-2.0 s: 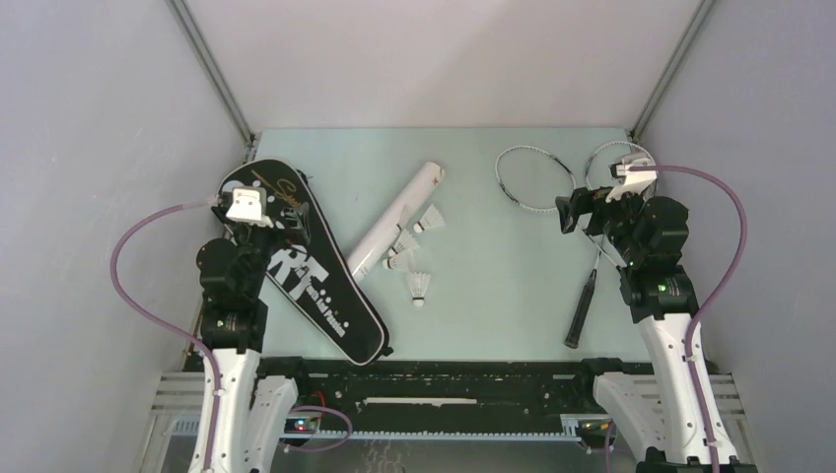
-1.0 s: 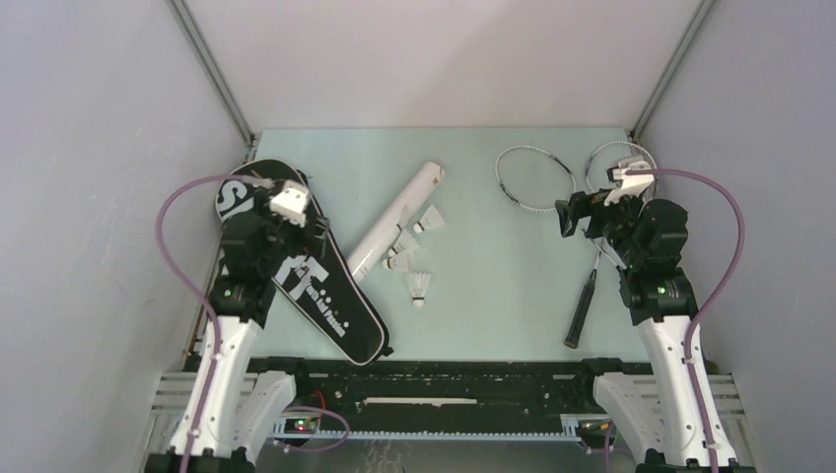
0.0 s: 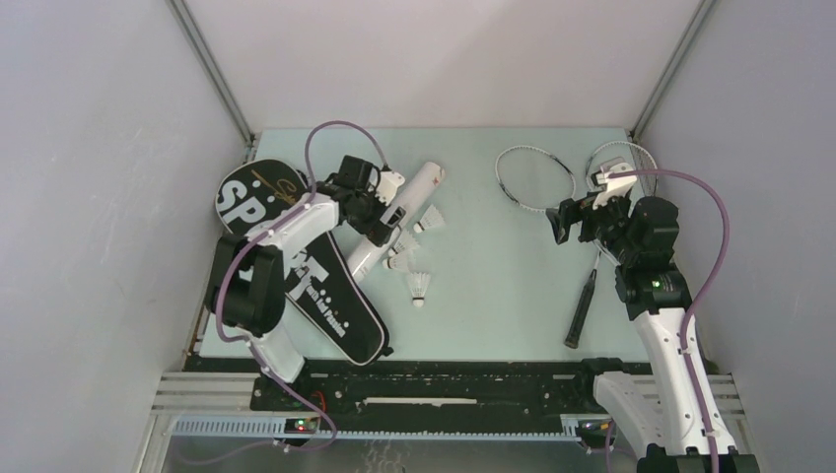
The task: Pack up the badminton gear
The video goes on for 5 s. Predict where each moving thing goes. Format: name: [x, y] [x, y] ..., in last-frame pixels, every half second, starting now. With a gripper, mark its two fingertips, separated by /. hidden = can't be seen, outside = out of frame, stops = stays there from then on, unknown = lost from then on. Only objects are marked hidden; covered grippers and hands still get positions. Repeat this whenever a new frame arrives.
white shuttlecock tube: [395, 221] [395, 221] [390, 217] [389, 209] [391, 184] [395, 203] [405, 243] [409, 254] stops
clear plastic tube lid: [435, 169] [435, 169] [429, 163] [435, 153] [453, 125] [474, 153] [492, 219] [499, 243] [505, 247] [510, 251] [518, 255]
robot's left gripper: [363, 220]/[388, 240] [372, 224]/[394, 242] [377, 220]/[396, 236] [380, 211]/[397, 225] [389, 134]/[407, 151] [383, 197]/[394, 222] [397, 236]/[399, 263] [401, 246]/[400, 274] stops
robot's right gripper: [548, 210]/[585, 195] [546, 214]/[583, 198] [545, 216]/[581, 199] [544, 217]/[579, 201] [547, 216]/[583, 201] [523, 225]/[547, 200] [502, 260]/[508, 235] [495, 267]/[498, 248] [497, 262]/[497, 262] [505, 267]/[505, 267] [517, 265]/[517, 265]

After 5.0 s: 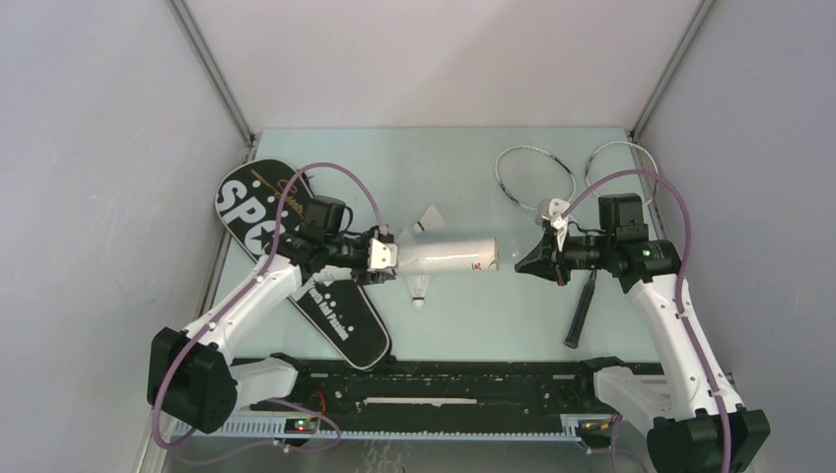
white shuttlecock tube: [408, 260] [380, 237] [362, 210] [357, 207] [354, 203] [353, 203] [354, 204] [357, 206] [363, 223] [371, 257] [377, 261]
clear plastic tube lid: [517, 255] [525, 272] [512, 287] stops
white shuttlecock: [430, 220] hidden [430, 220] [430, 220] [430, 220] [430, 220] [430, 220] [432, 217] [463, 198] [506, 195] [485, 223]
robot's left gripper: [397, 250]/[396, 276] [371, 230]/[378, 254] [350, 205]/[363, 228] [349, 208]/[363, 229] [343, 201]/[359, 220] [343, 201]/[359, 220] [345, 202]/[360, 222] [346, 203]/[361, 223] [353, 218]/[364, 240] [363, 255]/[366, 279] [370, 255]/[372, 280]
robot's right gripper: [516, 266]/[516, 266] [518, 273]/[518, 273] [507, 297]/[509, 293] [488, 263]/[497, 249] [448, 216]/[456, 210] [435, 212]/[443, 208] [434, 211]/[442, 208] [431, 218]/[434, 217] [464, 197]/[464, 197] [514, 194]/[514, 194] [489, 230]/[489, 230]

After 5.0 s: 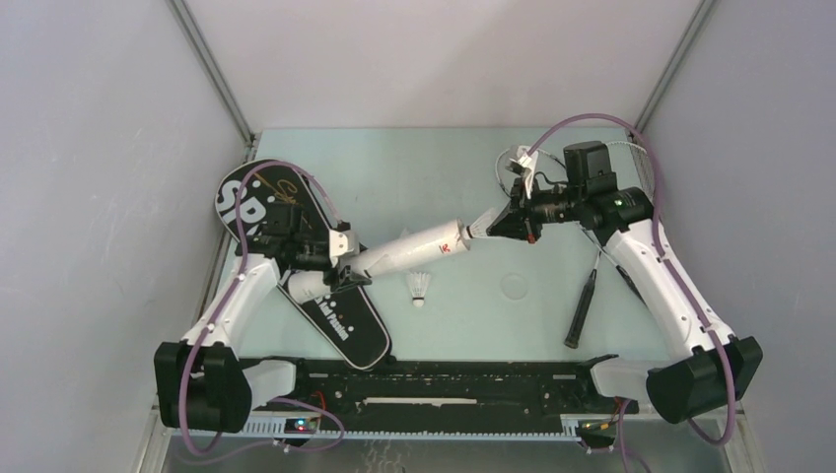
white shuttlecock tube: [378, 261] [381, 254] [386, 252] [382, 245] [366, 227] [346, 216] [341, 214] [341, 214] [355, 224] [380, 242] [389, 255]
white shuttlecock: [418, 287] [418, 287] [418, 287] [418, 287] [418, 287] [418, 287] [418, 287] [420, 290] [458, 243] [496, 200] [494, 205]
robot's left gripper: [371, 256]/[372, 280] [376, 248]/[379, 272] [382, 244]/[385, 269] [383, 243]/[385, 267] [368, 228]/[376, 251] [336, 213]/[351, 228] [331, 213]/[348, 227] [331, 214]/[348, 228] [342, 217]/[356, 234] [373, 240]/[379, 263] [382, 251]/[385, 275]
robot's right gripper: [487, 231]/[487, 231] [471, 238]/[472, 236] [462, 250]/[461, 240] [469, 251]/[470, 228] [496, 243]/[506, 220] [440, 286]/[446, 262] [417, 278]/[421, 257] [421, 291]/[421, 288] [449, 257]/[449, 257] [497, 203]/[497, 203] [494, 213]/[494, 213]

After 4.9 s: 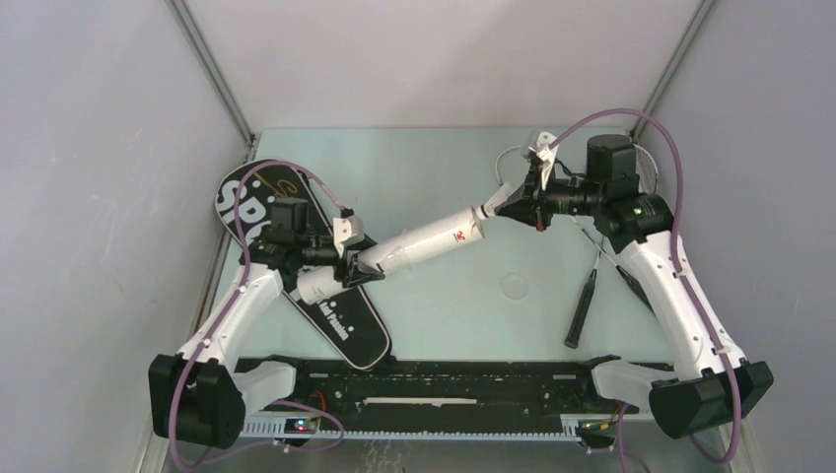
white shuttlecock tube: [389, 255] [390, 257] [393, 260] [393, 260] [392, 260] [392, 259] [388, 251] [363, 217] [346, 200] [340, 193] [341, 193]
white shuttlecock: [495, 204] [484, 217] [481, 230] [481, 232] hidden hidden hidden hidden hidden hidden hidden
robot's left gripper: [382, 251]/[385, 274] [384, 253]/[386, 276] [387, 256]/[388, 280] [386, 256]/[387, 279] [386, 256]/[387, 279] [386, 255]/[388, 278] [384, 252]/[386, 275] [352, 212]/[364, 231] [333, 198]/[349, 214] stops
robot's right gripper: [495, 210]/[495, 210] [487, 225]/[487, 225] [475, 242]/[476, 225] [480, 256]/[477, 230] [467, 274]/[462, 246] [469, 268]/[466, 240] [488, 252]/[490, 221] [472, 240]/[485, 219] [416, 271]/[427, 258] [396, 268]/[407, 258] [400, 266]/[402, 265]

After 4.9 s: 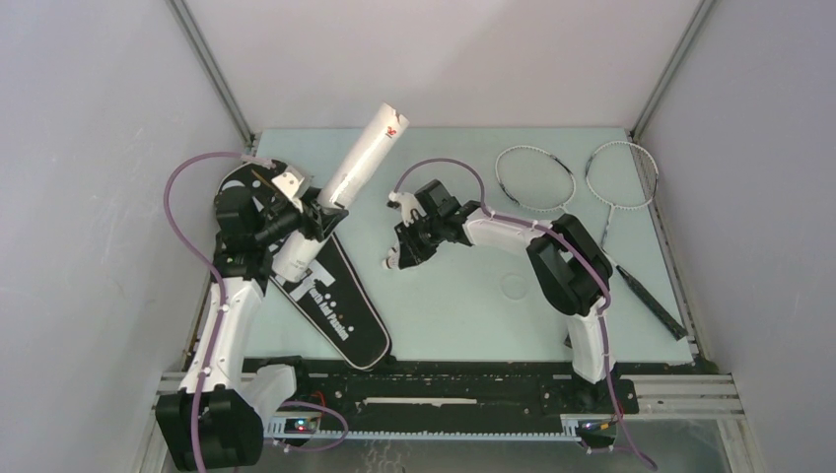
white shuttlecock tube: [340, 192] [349, 200] [373, 237] [382, 257] [384, 261] [385, 263] [386, 264] [388, 265] [389, 264] [390, 259] [392, 250]
white shuttlecock: [397, 260] [414, 255] [484, 217] [496, 224] [486, 238] [483, 244] [483, 246] [481, 246] [478, 244] hidden [483, 220]
robot's left gripper: [329, 193]/[347, 209] [339, 199]/[353, 217] [368, 233]/[374, 256] [376, 250]/[378, 276] [376, 252]/[378, 277] [378, 252]/[380, 278] [380, 257]/[381, 283] [380, 256]/[381, 282] [384, 259]/[384, 284] [383, 250]/[385, 274] [385, 244]/[387, 268]
robot's right gripper: [400, 267]/[402, 264] [423, 259]/[423, 259] [501, 222]/[501, 222] [507, 234]/[507, 234] [492, 253]/[492, 253] [481, 256]/[481, 255] [483, 271]/[483, 245] [487, 288]/[484, 255] [471, 287]/[467, 253] [460, 280]/[458, 245] [478, 271]/[478, 235]

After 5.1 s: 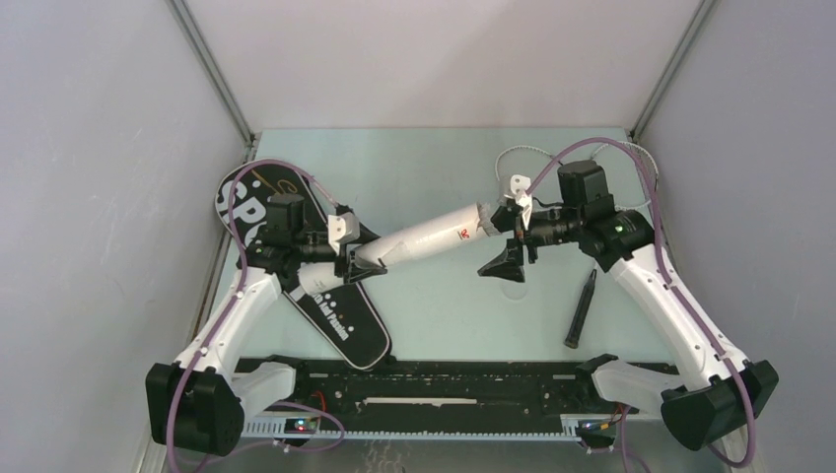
white shuttlecock tube: [392, 250] [391, 252] [392, 252] [393, 252] [381, 235] [352, 196] [339, 182] [337, 181] [341, 185] [354, 202] [381, 246]
white shuttlecock: hidden hidden hidden hidden hidden [404, 244] [404, 244] [404, 244] [420, 231] [452, 215] [505, 204]
robot's left gripper: [385, 244]/[387, 268] [384, 244]/[387, 269] [383, 247]/[386, 271] [386, 247]/[387, 272] [379, 231]/[385, 255] [342, 191]/[358, 209] [324, 181]/[343, 197] [324, 181]/[343, 197] [326, 184]/[345, 201] [341, 196]/[356, 215] [377, 243]/[380, 268]
robot's right gripper: [478, 271]/[479, 235] [476, 273]/[475, 237] [465, 275]/[463, 239] [481, 264]/[485, 225] [500, 237]/[513, 205] [463, 230]/[477, 212] [418, 234]/[431, 223] [405, 244]/[414, 237] [410, 246]/[410, 246] [468, 201]/[468, 201] [520, 210]/[520, 210]

